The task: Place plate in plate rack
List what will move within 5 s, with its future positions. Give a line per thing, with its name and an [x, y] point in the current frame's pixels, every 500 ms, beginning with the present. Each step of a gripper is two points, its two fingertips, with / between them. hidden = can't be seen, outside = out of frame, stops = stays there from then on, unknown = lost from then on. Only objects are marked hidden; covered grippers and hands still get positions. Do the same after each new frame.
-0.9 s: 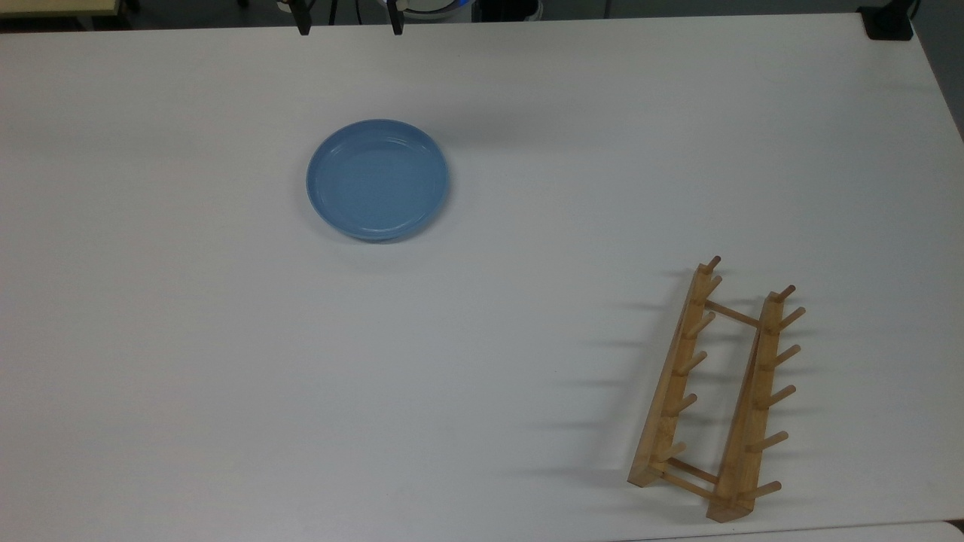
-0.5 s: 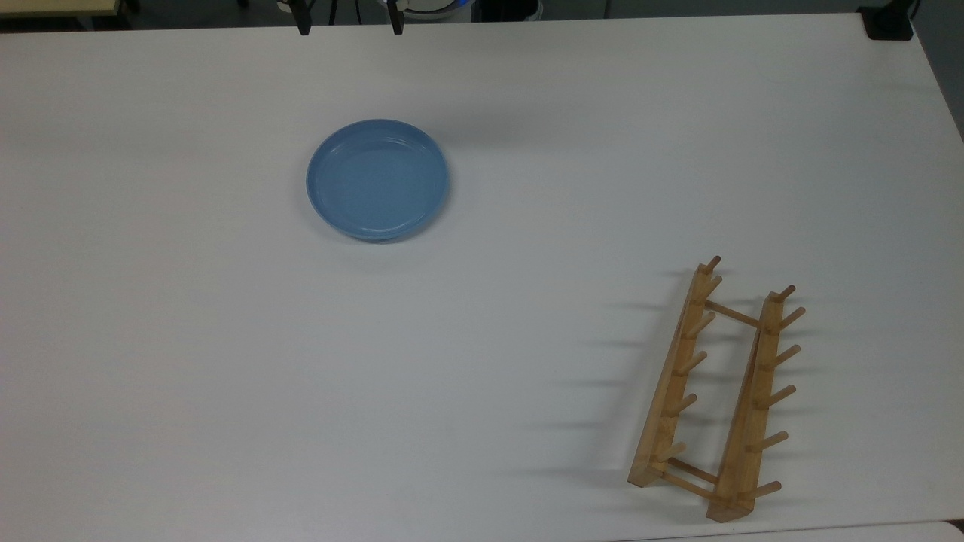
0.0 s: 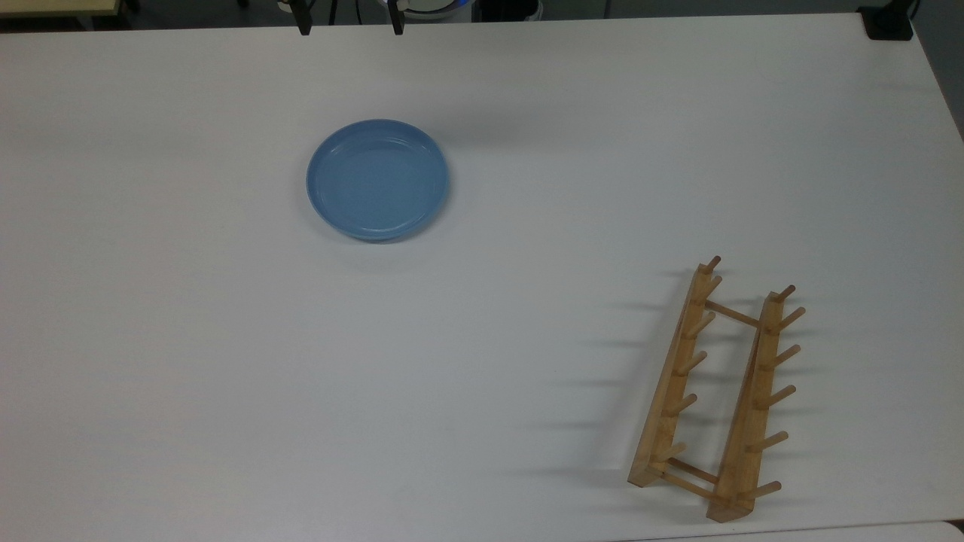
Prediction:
blue plate: [378, 181] [378, 181] [378, 181] [378, 181] [378, 181] [378, 181] [387, 204] [401, 228] [397, 244] [437, 277] [540, 326]
gripper: [312, 31]/[397, 31] [314, 30]/[398, 30] [282, 45]/[365, 35] [263, 116]/[338, 107] [271, 188]/[339, 181] [285, 217]/[346, 213] [314, 228]/[329, 227] [331, 233]/[337, 233] [315, 231]/[319, 231] [338, 248]/[343, 249] [437, 281]/[442, 282]

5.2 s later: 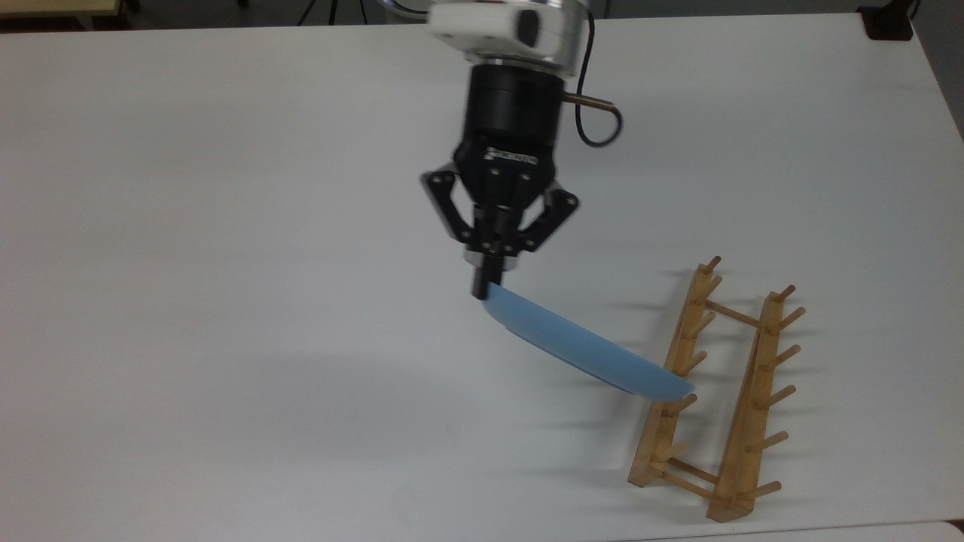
blue plate: [587, 346] [723, 360] [741, 419] [755, 427] [726, 425] [668, 409] [703, 451] [722, 459] stops
gripper: [475, 295]/[480, 295] [624, 312]/[629, 313] [657, 387]/[661, 388] [682, 390]/[686, 391] [681, 397]/[685, 398] [678, 388]/[707, 398] [673, 377]/[718, 394] [703, 345]/[770, 373] [737, 265]/[849, 285] [587, 148]/[706, 170] outside/[556, 20]

